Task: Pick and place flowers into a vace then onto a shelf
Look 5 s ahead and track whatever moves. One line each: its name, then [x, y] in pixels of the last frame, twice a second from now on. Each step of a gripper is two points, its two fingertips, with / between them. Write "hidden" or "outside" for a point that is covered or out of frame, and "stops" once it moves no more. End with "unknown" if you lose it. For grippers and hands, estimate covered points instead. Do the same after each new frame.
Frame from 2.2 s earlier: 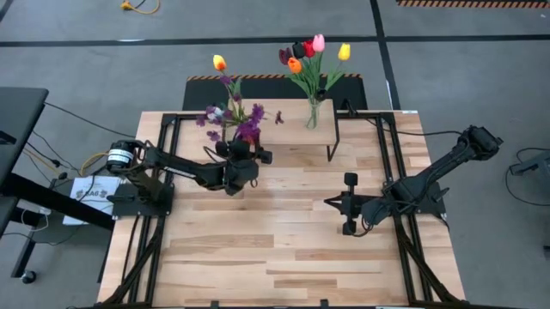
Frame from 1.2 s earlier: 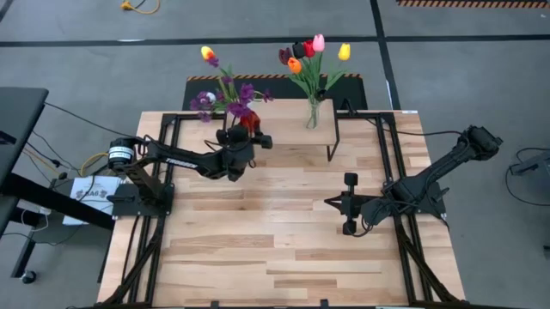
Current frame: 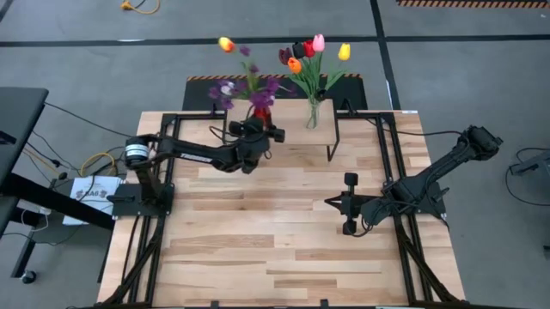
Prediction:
red vase: [262, 119] [265, 120] [260, 118] [255, 111] [247, 107] [245, 109] [248, 112] [250, 114] stops
bouquet of purple flowers with yellow and white tulips: [249, 85] [258, 87] [256, 86] [253, 76] [249, 70] [245, 74] [245, 80] [246, 81] [247, 82] stops
robot's left gripper: [255, 112]/[268, 114] [259, 113]/[272, 115] [253, 111]/[267, 113] [247, 103]/[261, 106] [240, 101]/[254, 103] [238, 104]/[252, 105] [242, 109]/[255, 111] [244, 112]/[257, 114] stops

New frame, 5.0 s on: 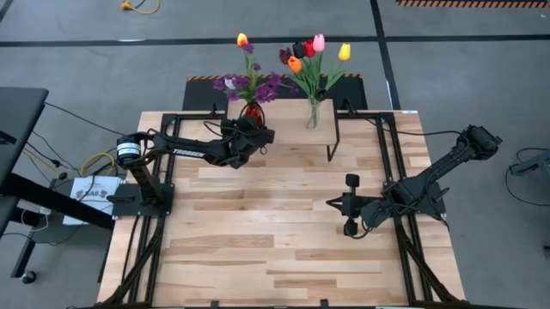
bouquet of purple flowers with yellow and white tulips: [250, 82] [252, 82] [252, 82] [254, 82] [256, 82] [256, 84] [256, 86] [255, 89] stops
robot's left gripper: [247, 114]/[259, 117] [246, 115]/[259, 119] [246, 115]/[258, 118] [246, 115]/[259, 119] [248, 116]/[261, 120] [248, 116]/[263, 121] [252, 119]/[267, 125] [252, 119]/[266, 126] [252, 119]/[267, 126] [251, 124]/[265, 131] [242, 130]/[257, 138]

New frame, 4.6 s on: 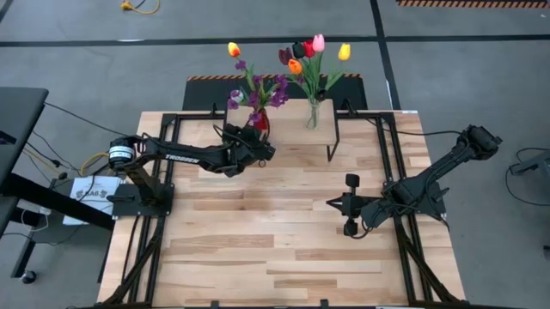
robot's left gripper: [250, 124]/[264, 132] [242, 133]/[257, 143] [233, 161]/[245, 178] [260, 186]/[256, 208] [224, 180]/[220, 199] [221, 189]/[216, 207] [217, 182]/[215, 201] [213, 190]/[208, 208] [213, 184]/[211, 202] stops
robot's right gripper: [326, 202]/[326, 202] [326, 203]/[326, 203] [328, 199]/[328, 199] [352, 198]/[352, 198] [349, 180]/[349, 180] [342, 197]/[342, 197] [349, 196]/[349, 196] stops

